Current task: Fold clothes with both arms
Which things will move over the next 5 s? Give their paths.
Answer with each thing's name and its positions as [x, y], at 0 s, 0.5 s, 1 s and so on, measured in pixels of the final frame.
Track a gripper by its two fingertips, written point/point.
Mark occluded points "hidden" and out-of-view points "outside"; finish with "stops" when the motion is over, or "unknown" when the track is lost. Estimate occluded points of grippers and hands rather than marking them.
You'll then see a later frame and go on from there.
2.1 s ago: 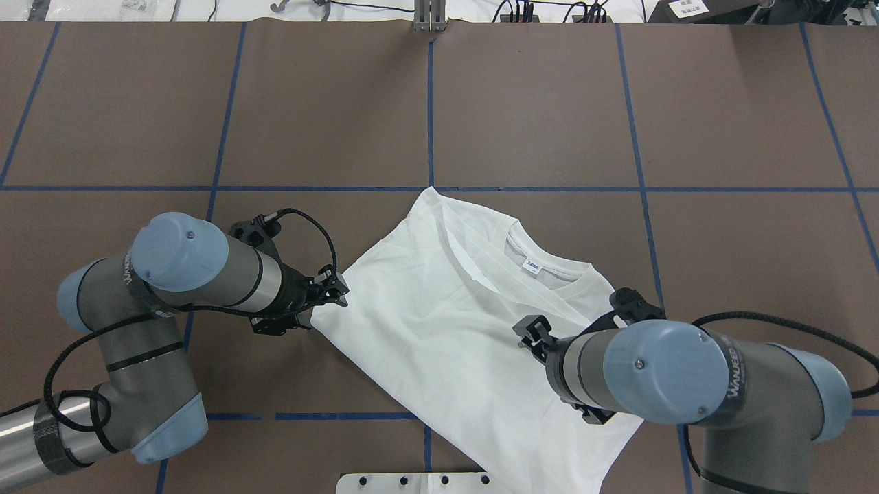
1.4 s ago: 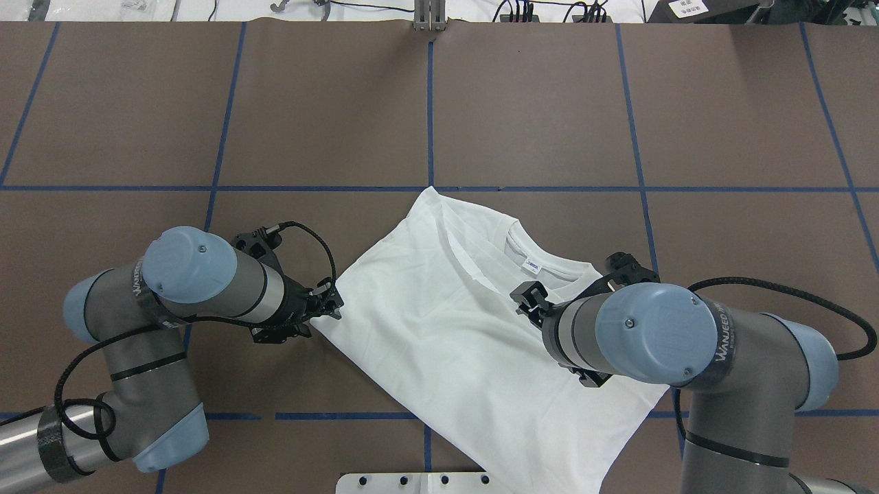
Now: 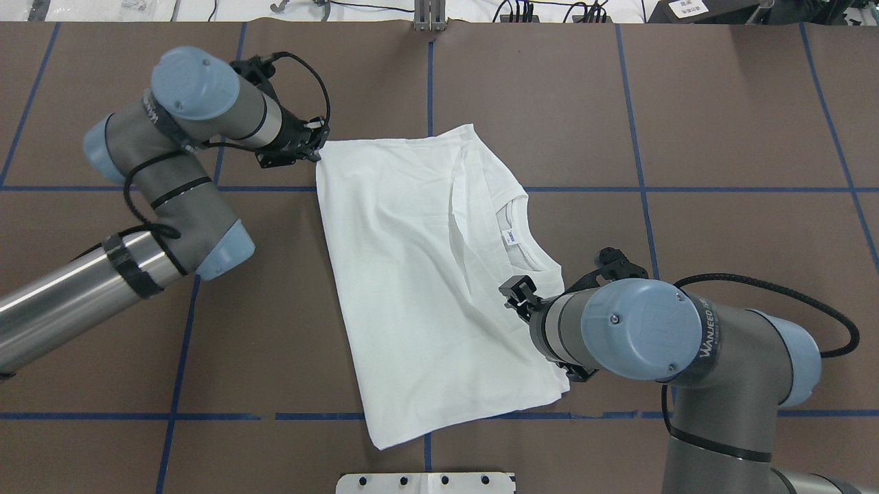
white t-shirt: [433, 281] [428, 265] [424, 254] stops
robot's left gripper: [317, 164]/[318, 163] [339, 108]/[340, 107] [321, 121]/[340, 110] [312, 127]/[332, 117] [304, 132]/[325, 121] stops
robot's right gripper: [514, 305]/[553, 353] [503, 296]/[542, 343] [505, 303]/[550, 341] [475, 291]/[525, 316] [453, 256]/[503, 273] [446, 249]/[479, 262] [456, 256]/[467, 261] [474, 261]/[474, 261] [492, 261]/[494, 261] [484, 252]/[518, 269] [487, 301]/[527, 335]

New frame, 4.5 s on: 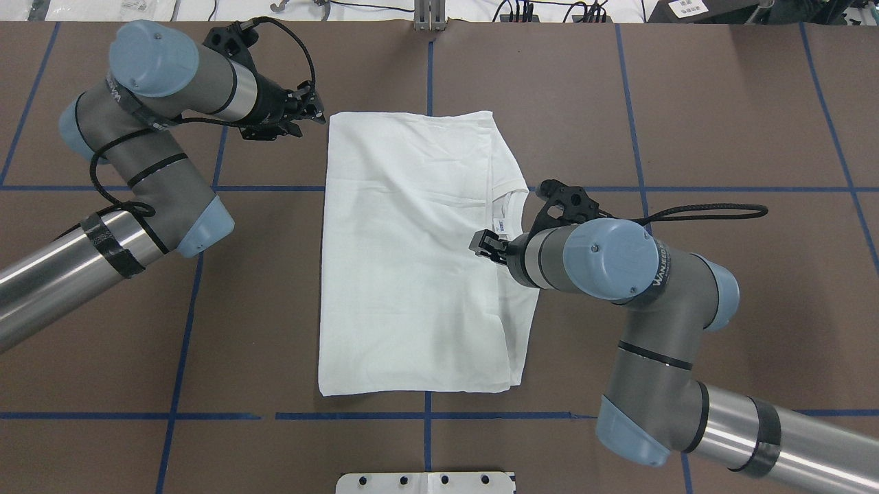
robot's left gripper: [303, 132]/[325, 120] [302, 132]/[324, 120] [300, 132]/[322, 120] [297, 134]/[319, 122] [297, 135]/[319, 123] [297, 134]/[318, 122] [297, 134]/[319, 122] [295, 135]/[317, 123] [292, 137]/[314, 125] [293, 139]/[315, 127] [315, 241]/[336, 225]
robot's right gripper: [484, 253]/[519, 270] [488, 303]/[528, 337] [503, 349]/[539, 388] [503, 363]/[539, 402] [498, 368]/[533, 403] [496, 367]/[529, 400] [499, 365]/[528, 395] [501, 365]/[526, 390] [504, 372]/[508, 376] [510, 369]/[512, 371] [512, 368]/[513, 370]

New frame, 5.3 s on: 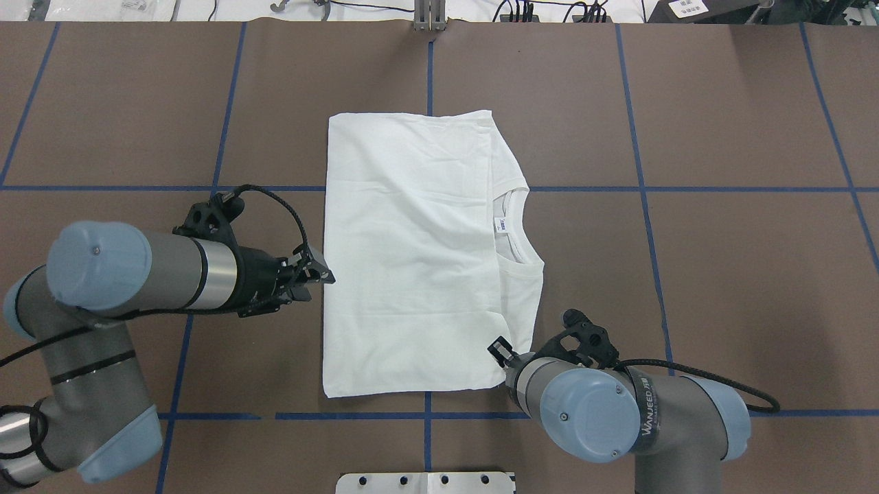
white t-shirt: [427, 254] [427, 254] [427, 255] [429, 259] [430, 300] [436, 320] [436, 288] [439, 258] [430, 239] [426, 233] [425, 230]
robot's left gripper: [311, 319]/[334, 302] [320, 389]/[341, 371] [322, 396]/[339, 381] [337, 398]/[337, 397] [347, 440]/[347, 439] [340, 449]/[341, 449] [347, 377]/[347, 377] [355, 244]/[356, 244] [339, 176]/[340, 176] [327, 151]/[330, 149] [282, 114]/[306, 104]
robot's right gripper: [511, 368]/[513, 370] [508, 368]/[510, 370] [508, 368]/[510, 370] [509, 368]/[511, 370] [521, 413]/[523, 415] [526, 449]/[528, 451] [525, 350]/[527, 352] [514, 233]/[516, 234] [496, 180]/[497, 182] [501, 158]/[515, 168] [548, 120]/[591, 143]

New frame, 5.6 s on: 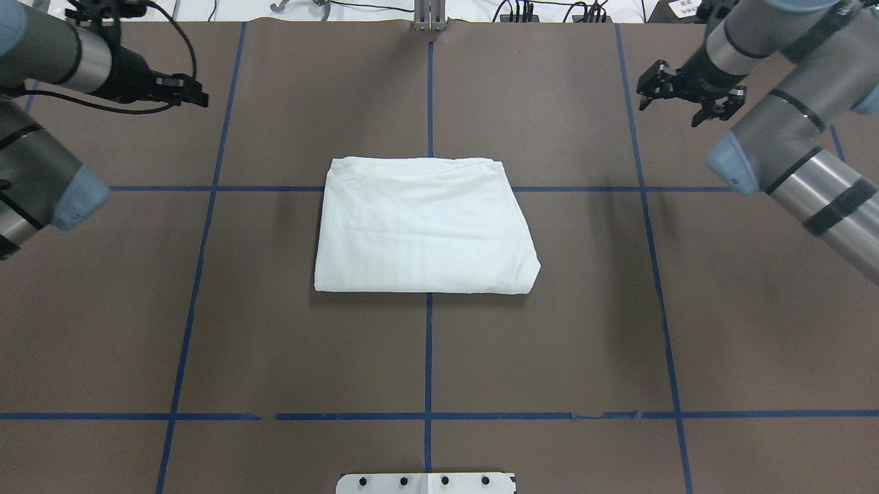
robot's left gripper: [168, 98]/[194, 100] [8, 68]/[34, 82] outside outside outside outside outside outside outside outside outside
robot's right gripper: [660, 105]/[709, 119] [790, 107]/[840, 112] outside outside outside outside outside outside outside outside outside

